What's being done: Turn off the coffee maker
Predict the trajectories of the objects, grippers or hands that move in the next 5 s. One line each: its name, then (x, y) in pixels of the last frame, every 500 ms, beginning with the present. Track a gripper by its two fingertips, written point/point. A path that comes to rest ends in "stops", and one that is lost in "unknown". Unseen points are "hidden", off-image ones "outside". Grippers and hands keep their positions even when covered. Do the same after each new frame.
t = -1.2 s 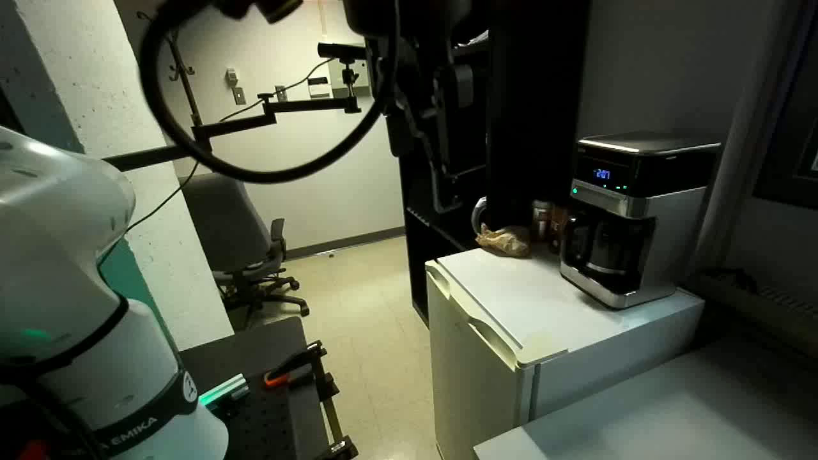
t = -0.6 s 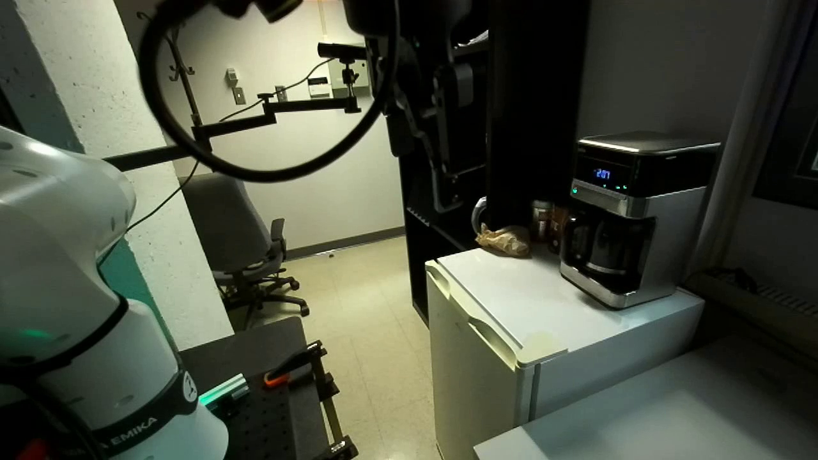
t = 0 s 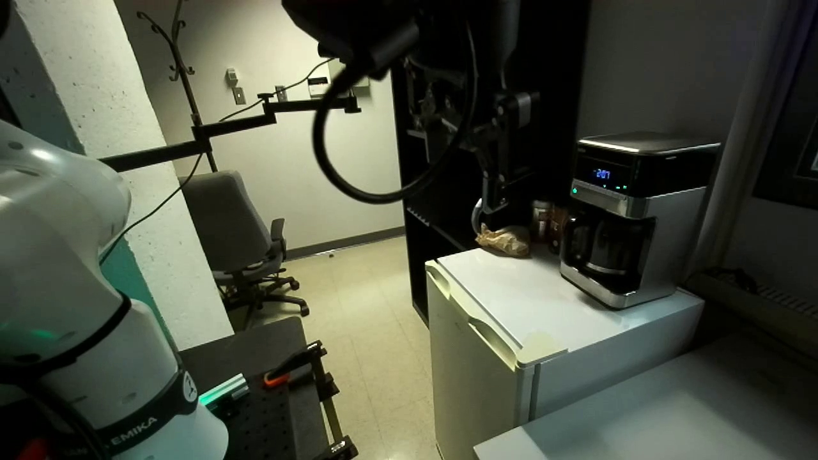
gripper: (492, 213)/(441, 168) (510, 209)/(472, 185) (526, 200)/(520, 198) (552, 210)/(552, 210) (575, 204)/(574, 204) (574, 197)/(574, 197) (566, 197)/(566, 197) (560, 196)/(560, 197) (559, 195)/(558, 195) (560, 192)/(560, 193) (566, 193)/(565, 193)

